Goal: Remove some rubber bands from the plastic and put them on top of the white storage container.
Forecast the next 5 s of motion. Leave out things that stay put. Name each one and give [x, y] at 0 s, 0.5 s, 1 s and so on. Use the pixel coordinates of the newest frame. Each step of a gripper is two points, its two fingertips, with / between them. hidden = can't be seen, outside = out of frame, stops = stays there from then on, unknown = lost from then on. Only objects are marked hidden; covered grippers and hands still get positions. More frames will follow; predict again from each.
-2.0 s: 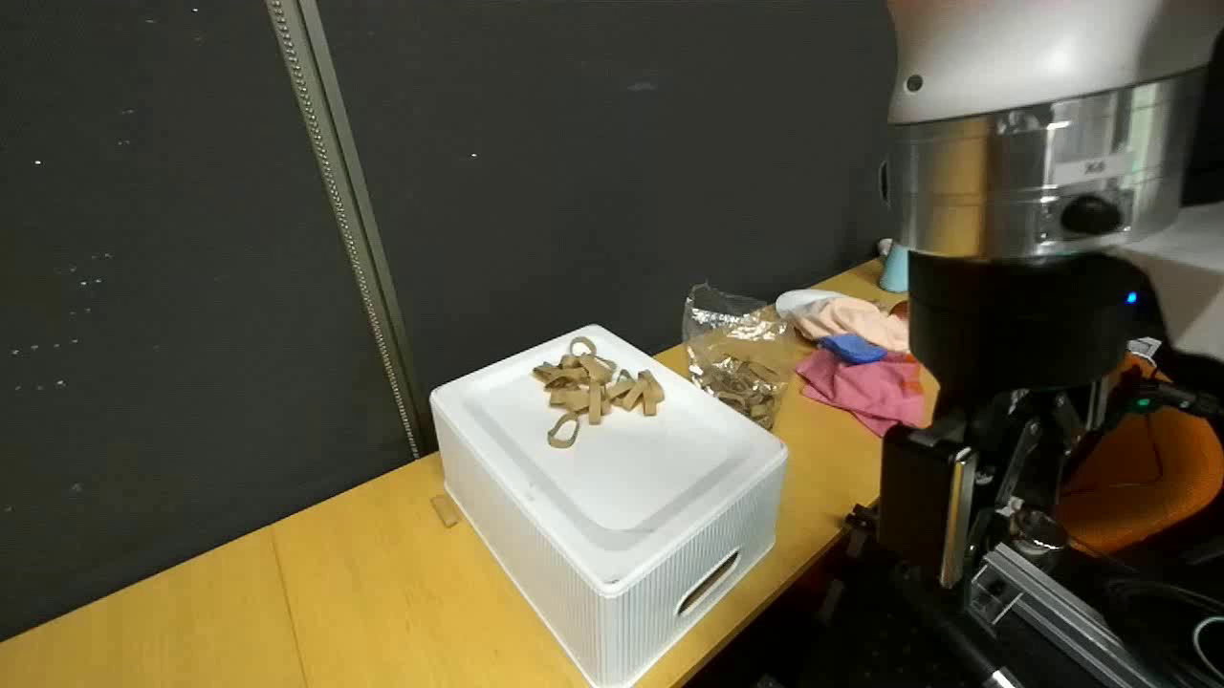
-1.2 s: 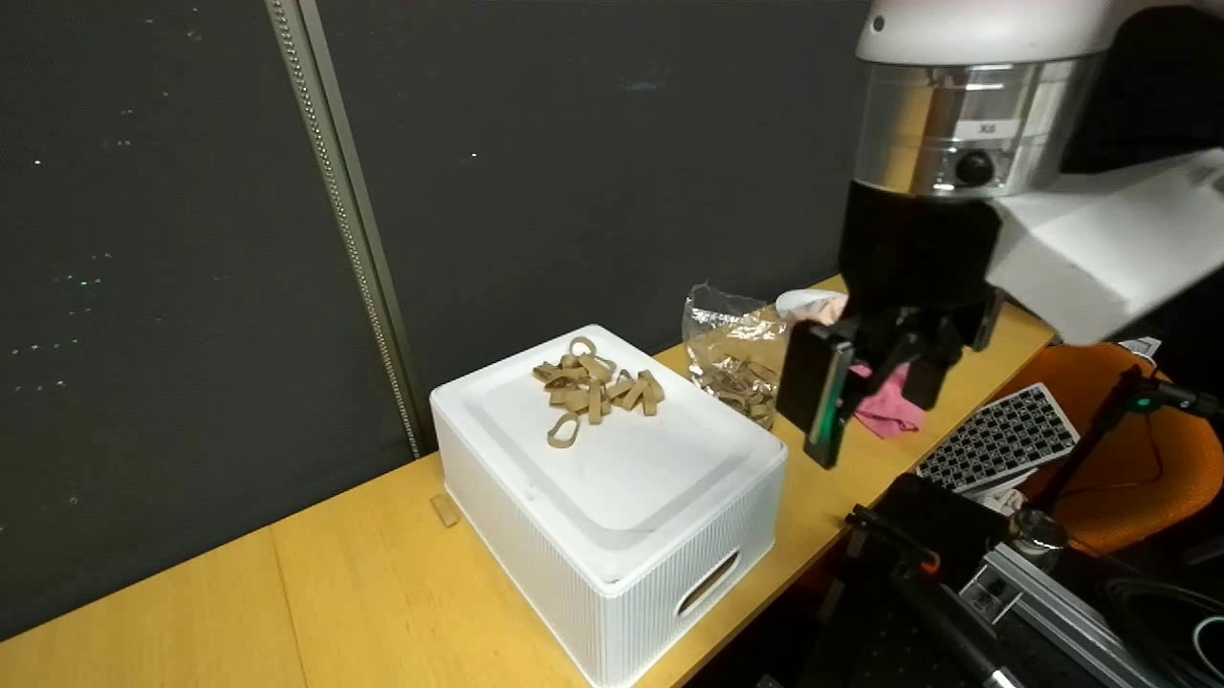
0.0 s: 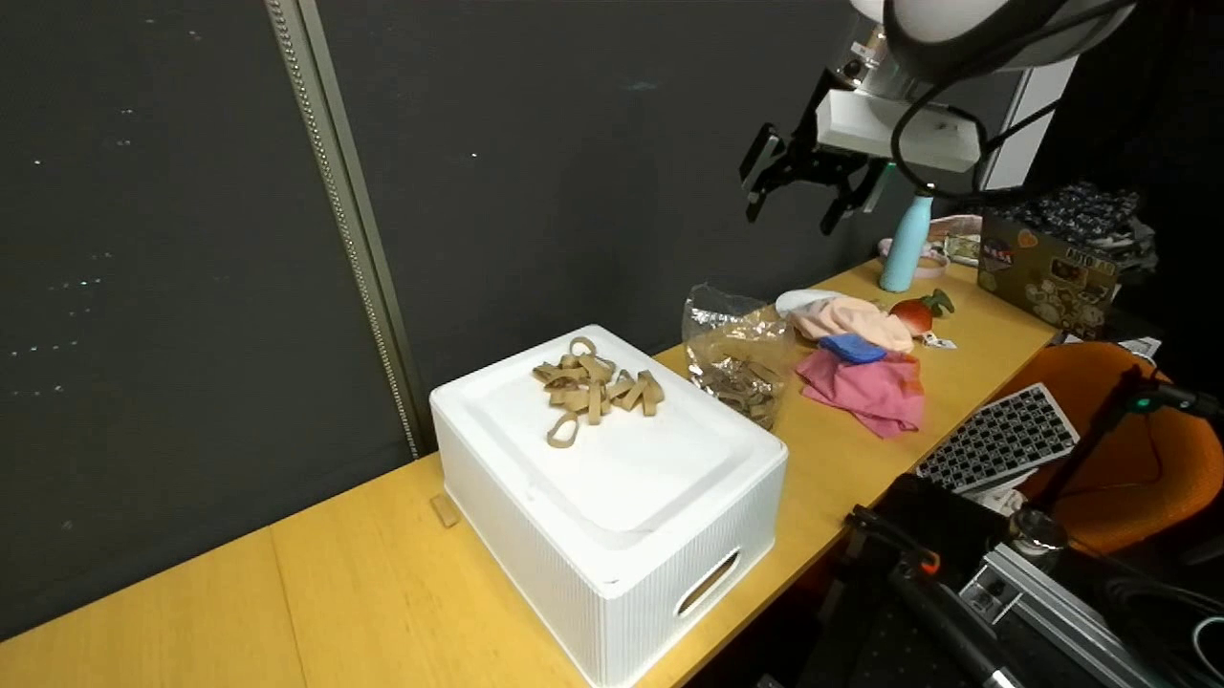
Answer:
gripper: [822, 228]/[754, 217] [788, 277]/[739, 267] [753, 291]/[742, 288] [733, 322]/[732, 321] [760, 348]/[759, 348] [757, 358]/[757, 358] [739, 344]/[739, 344] [744, 368]/[744, 368] [765, 376]/[735, 364] [777, 408]/[719, 391] [774, 414]/[720, 399]

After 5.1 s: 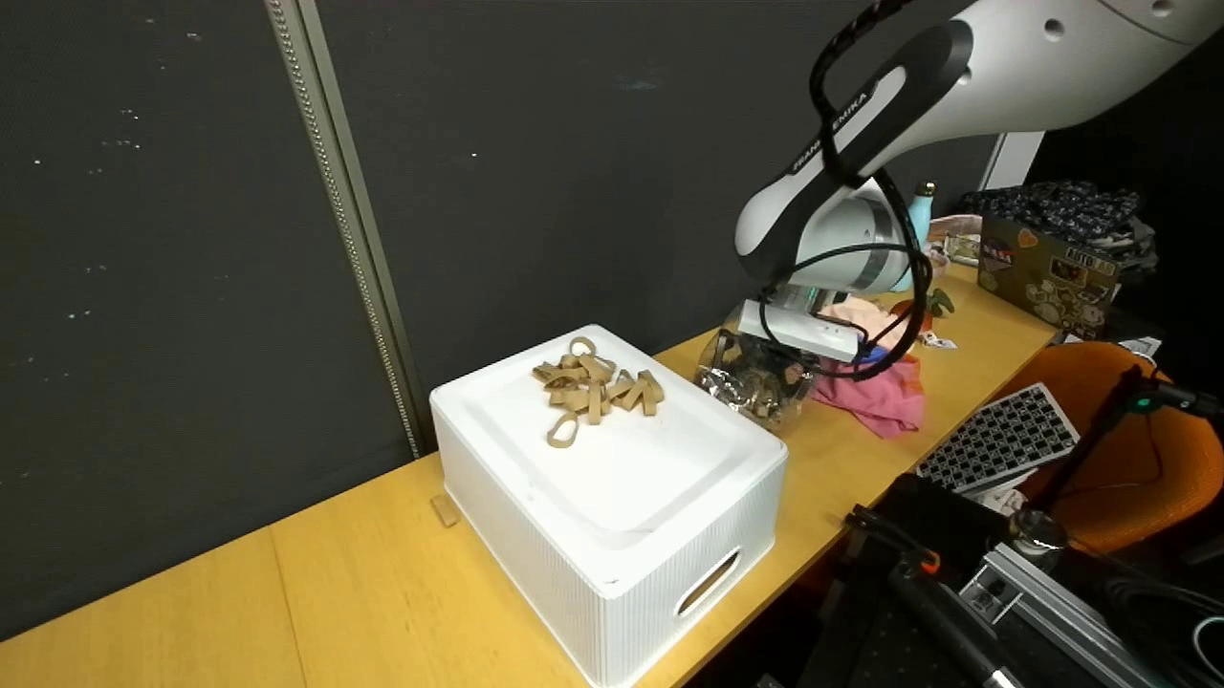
bunch of tan rubber bands: [746, 396] [749, 385] [754, 363] [767, 324] [760, 288] [742, 245] [689, 273] [645, 356] [636, 402] [639, 425] [642, 433]
gripper: [770, 414]/[725, 401] [753, 400]/[741, 396] [763, 367]/[757, 366] [777, 322]/[772, 321] [765, 291]/[760, 289] [754, 239]/[749, 237] [686, 268]/[679, 266] [648, 359]/[642, 358] [637, 405]/[630, 405] [651, 405]/[605, 403] [655, 381]/[585, 377]

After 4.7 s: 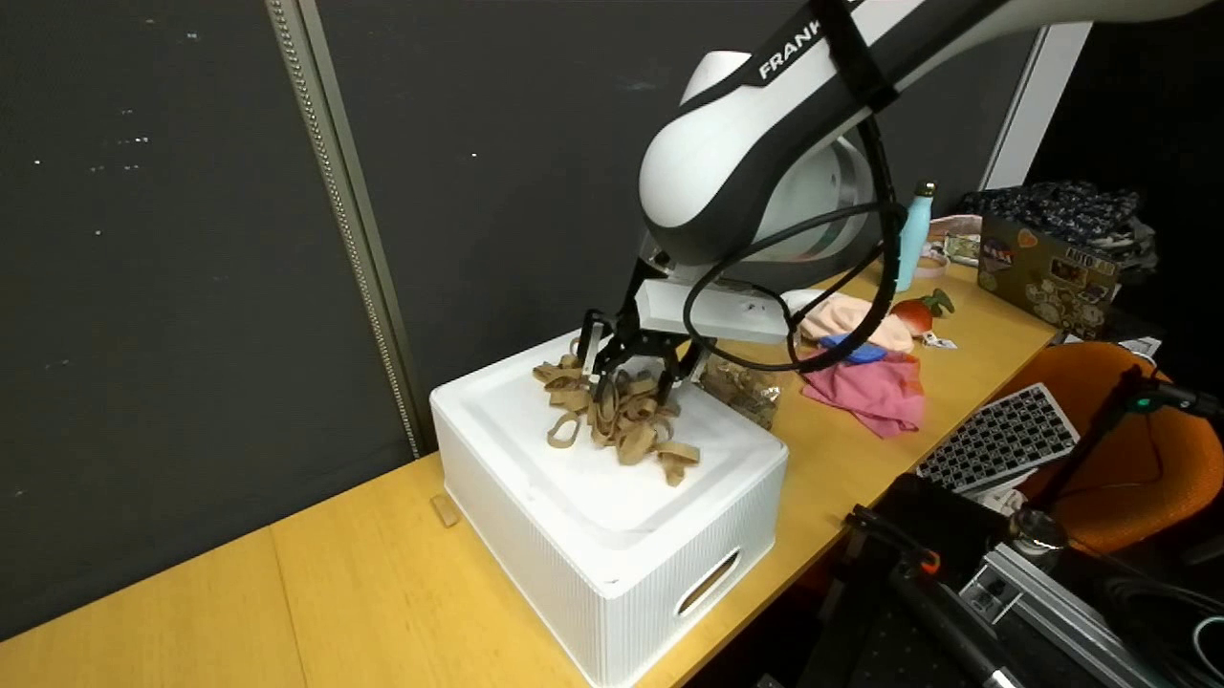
gripper: [656, 400]/[598, 397] [651, 368]/[582, 363] [671, 310]/[602, 299] [762, 255]/[705, 245] [775, 283]/[760, 281] [771, 334]/[771, 334] [761, 360]/[760, 360] [760, 386]/[759, 386] [762, 378]/[740, 373] [763, 375]/[714, 363] [762, 398]/[713, 386]

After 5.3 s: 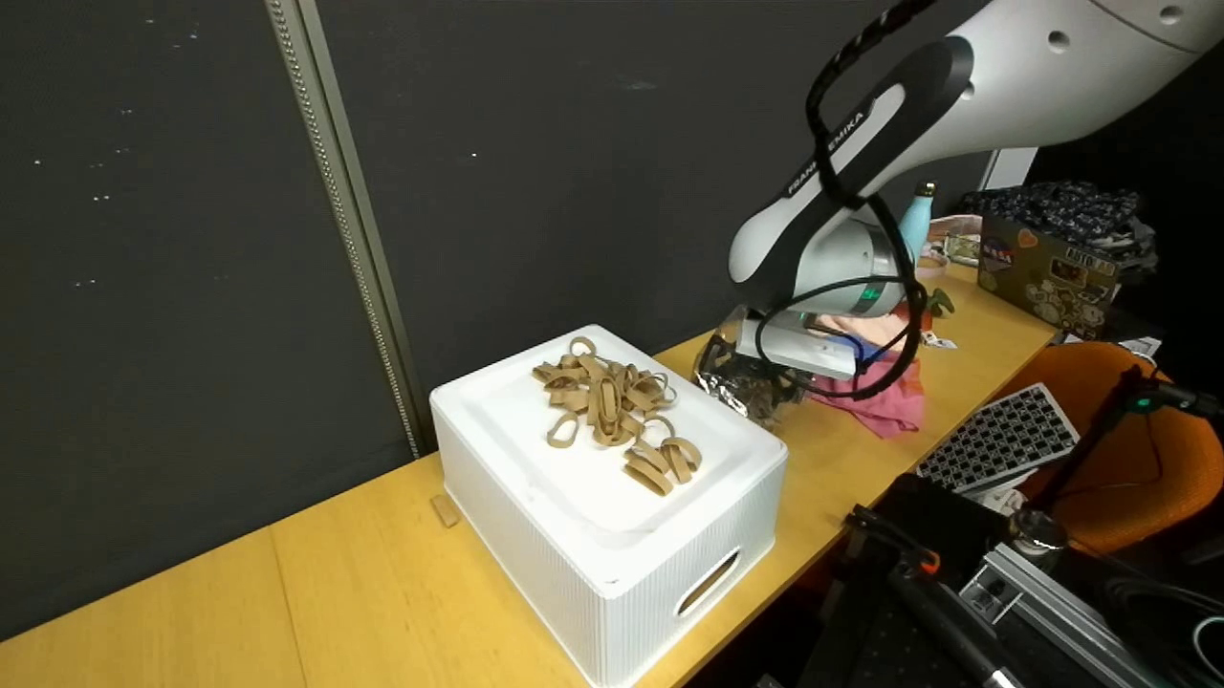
bunch of tan rubber bands: [732, 398] [731, 397] [729, 396] [727, 376] [734, 344] [731, 297] [697, 266] [654, 285] [605, 337] [579, 376] [573, 395]
gripper: [765, 416]/[711, 403] [766, 420]/[721, 409] [743, 408]/[730, 404] [739, 385]/[734, 383] [739, 340]/[734, 338] [732, 300]/[726, 298] [712, 265]/[707, 263] [640, 266]/[634, 265] [592, 334]/[586, 333] [582, 371]/[575, 370] [603, 381]/[560, 378]

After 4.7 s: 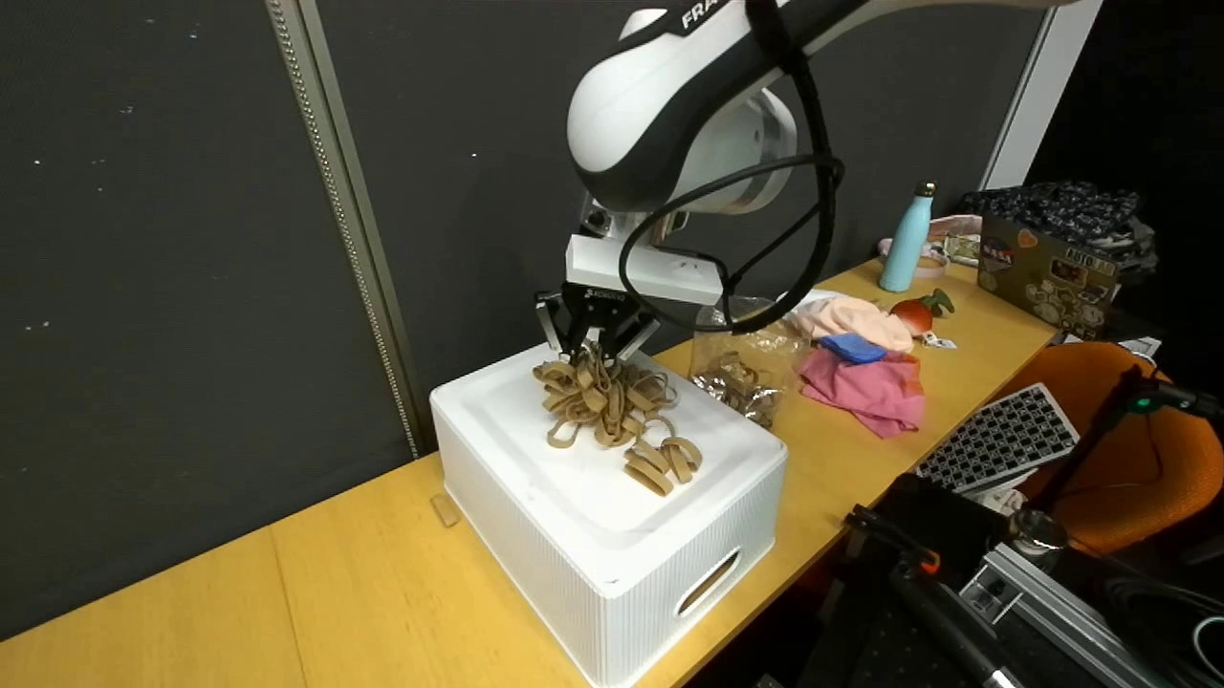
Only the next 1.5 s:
bunch of tan rubber bands: [579, 386] [568, 403] stops
gripper: [591, 380]/[570, 378] [614, 378]/[553, 373] [631, 349]/[557, 341] [673, 312]/[597, 307]

